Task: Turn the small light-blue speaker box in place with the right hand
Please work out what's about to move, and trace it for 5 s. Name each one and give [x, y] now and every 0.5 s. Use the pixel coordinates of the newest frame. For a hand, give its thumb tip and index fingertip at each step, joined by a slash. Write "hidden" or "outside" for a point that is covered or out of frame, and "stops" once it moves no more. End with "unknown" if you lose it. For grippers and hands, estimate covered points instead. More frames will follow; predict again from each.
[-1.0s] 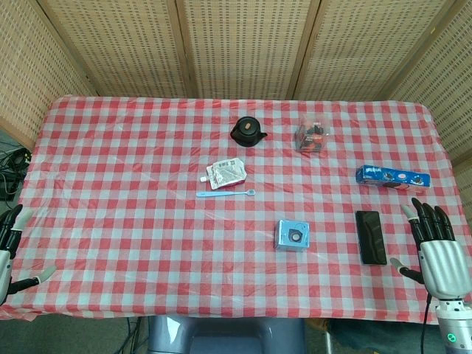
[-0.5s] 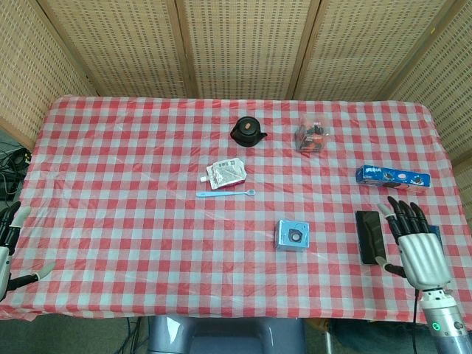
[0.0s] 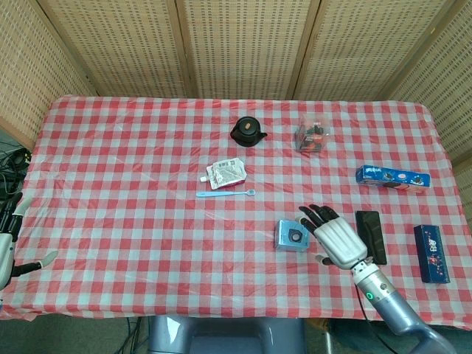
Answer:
small light-blue speaker box: [292, 235] [292, 235] [292, 235] [286, 238] [283, 254] [287, 261] [288, 245] [288, 245] [285, 243] [281, 247] [281, 252]
right robot hand: [317, 257]/[296, 219] [296, 260]/[272, 224] [295, 257]/[275, 225] [291, 252]/[276, 222] [285, 260]/[271, 234] [288, 264]/[271, 236] [293, 249]/[270, 201] [301, 266]/[275, 225] [295, 261]/[274, 228] [286, 259]/[272, 233] [284, 257]/[271, 230]

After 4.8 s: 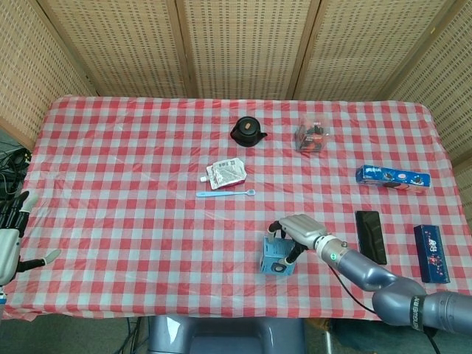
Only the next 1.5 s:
small light-blue speaker box: [278, 256] [285, 245] [290, 237] [290, 237]
right robot hand: [281, 262]/[270, 240] [288, 250]/[274, 215] [297, 238]/[278, 193] [308, 233]/[286, 181]

